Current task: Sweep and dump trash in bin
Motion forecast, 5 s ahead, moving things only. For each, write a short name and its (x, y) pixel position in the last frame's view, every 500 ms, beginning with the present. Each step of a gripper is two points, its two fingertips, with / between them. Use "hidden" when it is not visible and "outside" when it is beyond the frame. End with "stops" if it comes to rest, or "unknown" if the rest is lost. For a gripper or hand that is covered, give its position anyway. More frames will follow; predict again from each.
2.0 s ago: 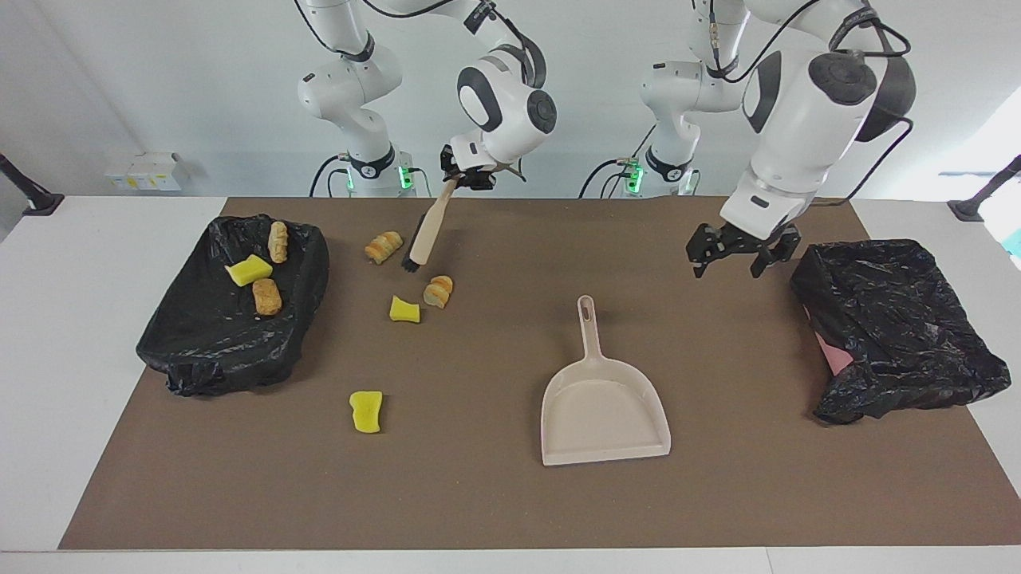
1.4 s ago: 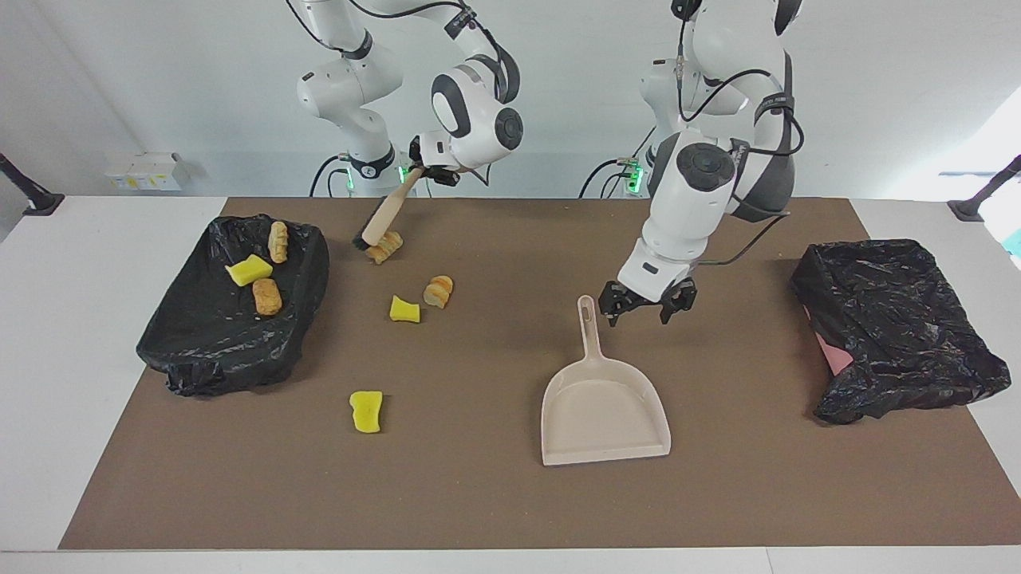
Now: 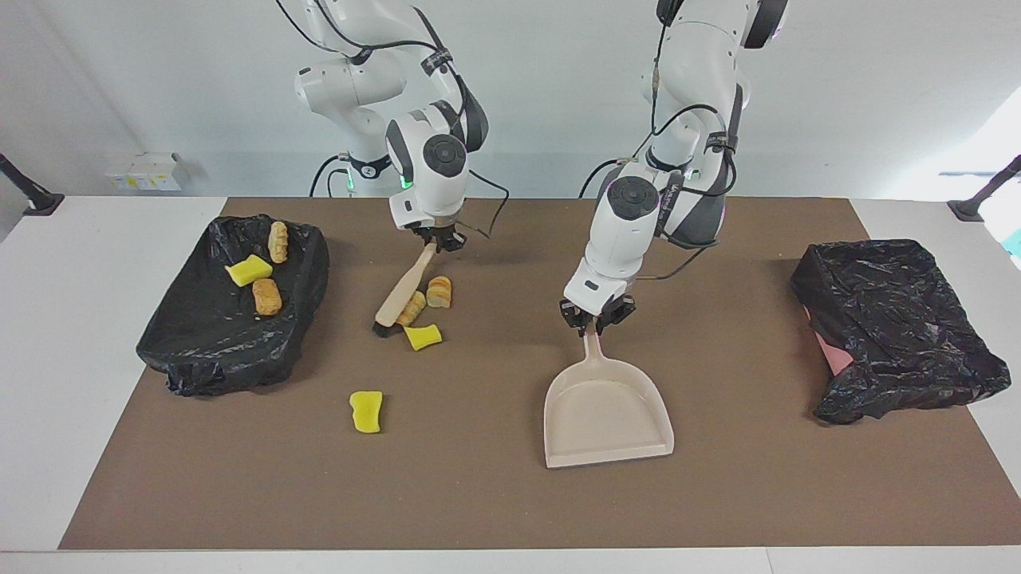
beige hand brush: (402, 289) (444, 304) (442, 324) (367, 366) (341, 391) (401, 375) (461, 355) (498, 338) (523, 318) (465, 287) (444, 289)
beige dustpan: (606, 407) (644, 413) (676, 418) (658, 404) (635, 380) (614, 355) (585, 336) (572, 330) (568, 327) (563, 325) (552, 312)
long bread piece: (410, 308) (457, 328) (476, 335) (477, 335) (477, 335) (477, 335) (487, 331) (513, 317) (540, 303) (535, 300) (527, 289)
short bread piece: (439, 292) (468, 292) stops
small yellow sponge piece: (423, 336) (476, 352) (509, 358) (510, 359) (510, 359) (510, 359) (525, 356) (553, 348) (579, 339) (572, 338) (562, 326)
large yellow sponge piece: (367, 410) (367, 410) (367, 410) (367, 410) (372, 409) (422, 389) (483, 368) (521, 354) (551, 341) (545, 339) (536, 327)
robot's left gripper: (582, 334)/(596, 333) (621, 336)/(637, 335) (684, 335)/(700, 338) (696, 333)/(711, 342) (704, 331)/(714, 345) (690, 325)/(696, 339) (651, 310)/(655, 322) (633, 296)/(638, 307) (631, 295)/(636, 307) (625, 295)/(630, 306) (618, 288)/(622, 300)
robot's right gripper: (430, 246)/(440, 251) (461, 257)/(472, 260) (448, 272)/(460, 273) (342, 309)/(356, 310) (335, 331)/(348, 332) (390, 312)/(402, 311) (445, 295)/(457, 293) (494, 277)/(505, 274) (512, 263)/(523, 261) (457, 225)/(469, 225) (427, 235)/(438, 237)

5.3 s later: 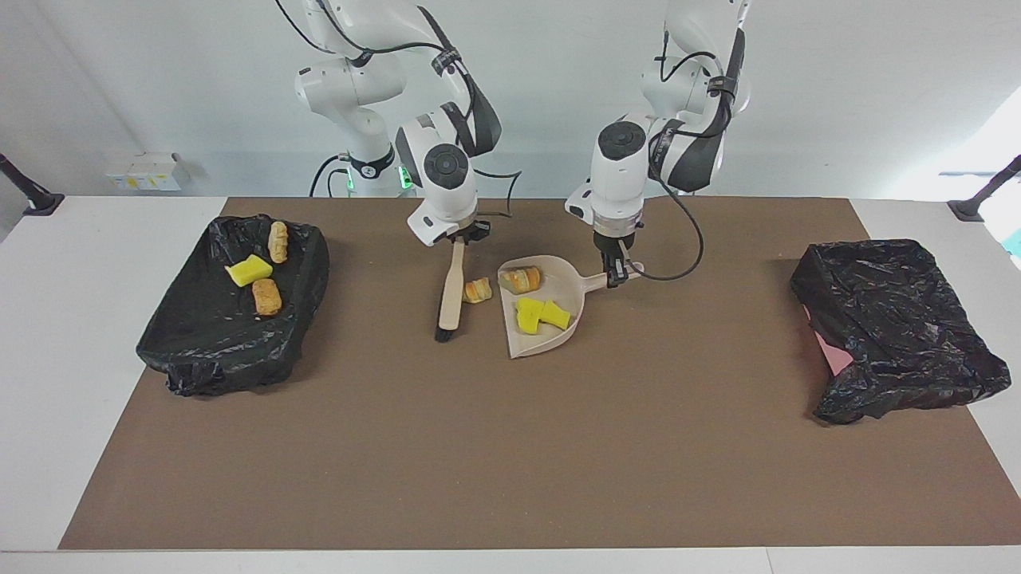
beige hand brush: (451, 292) (497, 296) (516, 298) (513, 280) (517, 258) (542, 235) (554, 238) stops
beige dustpan: (546, 301) (544, 297) (552, 313) (575, 327) (612, 341) (691, 344) (777, 324) (857, 301) (916, 293) (961, 288) (992, 280)
long bread piece: (522, 279) (534, 273) (541, 289) (562, 301) (597, 312) (671, 313) (751, 293) (828, 274) (888, 270) (921, 269) (895, 293)
short bread piece: (475, 290) (511, 289) (524, 304) (542, 317) (574, 329) (648, 332) (732, 311) (809, 289) (854, 292) (854, 302) (847, 305)
small yellow sponge piece: (555, 316) (555, 309) (570, 326) (596, 340) (635, 354) (718, 359) (804, 341) (886, 318) (946, 309) (982, 304) (999, 297)
large yellow sponge piece: (530, 316) (533, 309) (545, 323) (569, 338) (607, 352) (688, 358) (774, 338) (854, 315) (907, 308) (940, 304) (958, 301)
robot's left gripper: (608, 277)/(612, 287) (604, 270)/(607, 281) (614, 286)/(619, 297) (638, 301)/(644, 312) (676, 308)/(683, 320) (764, 311)/(773, 324) (848, 292)/(859, 305) (927, 270)/(940, 283) (1005, 257)/(1019, 269) outside outside
robot's right gripper: (455, 241)/(466, 242) (496, 245)/(507, 245) (516, 249)/(528, 248) (506, 229)/(518, 228) (511, 210)/(523, 208) (532, 187)/(542, 186) (546, 200)/(556, 199) (544, 200)/(555, 200) (540, 209)/(562, 208) (494, 212)/(528, 214) (410, 213)/(457, 210)

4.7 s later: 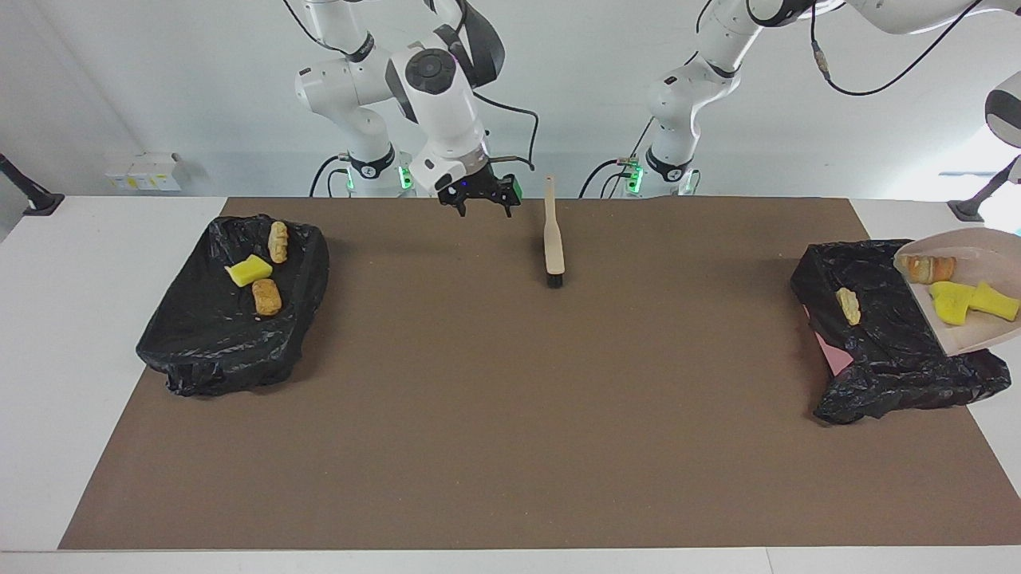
beige dustpan: (976, 285) (1001, 276) (1007, 269) (981, 278) (920, 296) (857, 318) (793, 331) (705, 332) (611, 342) (574, 363) (563, 370)
long bread piece: (930, 268) (874, 308) (873, 309) (873, 309) (873, 309) hidden (873, 309) stops
small yellow sponge piece: (994, 301) (1002, 295) (943, 329) (941, 327) hidden (941, 327) stops
large yellow sponge piece: (951, 301) (962, 301) (930, 323) (921, 327) hidden hidden (921, 327) stops
robot's left gripper: outside outside outside outside (1005, 227)/(1019, 238) (914, 243)/(932, 251) (824, 251)/(843, 257) (706, 255)/(723, 257) (603, 265)/(619, 267) (568, 295)/(583, 297) (556, 301)/(570, 303)
robot's right gripper: (465, 214)/(507, 214) (377, 207)/(427, 204) (308, 190)/(365, 196) (287, 192)/(344, 200) (270, 193)/(328, 200) (260, 190)/(317, 197) stops

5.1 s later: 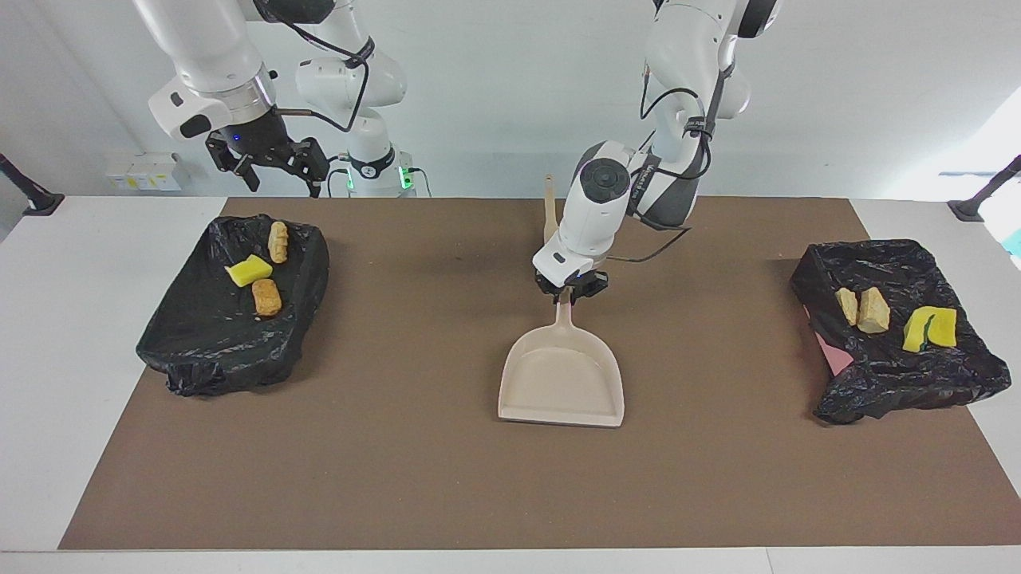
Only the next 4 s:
robot's left gripper: (556, 302)/(570, 303) (558, 304)/(601, 306) (615, 321)/(659, 316) (683, 316)/(730, 313) (744, 297)/(793, 298) (765, 268)/(816, 267) (779, 229)/(832, 227) (781, 211)/(833, 209) (783, 213)/(835, 211)

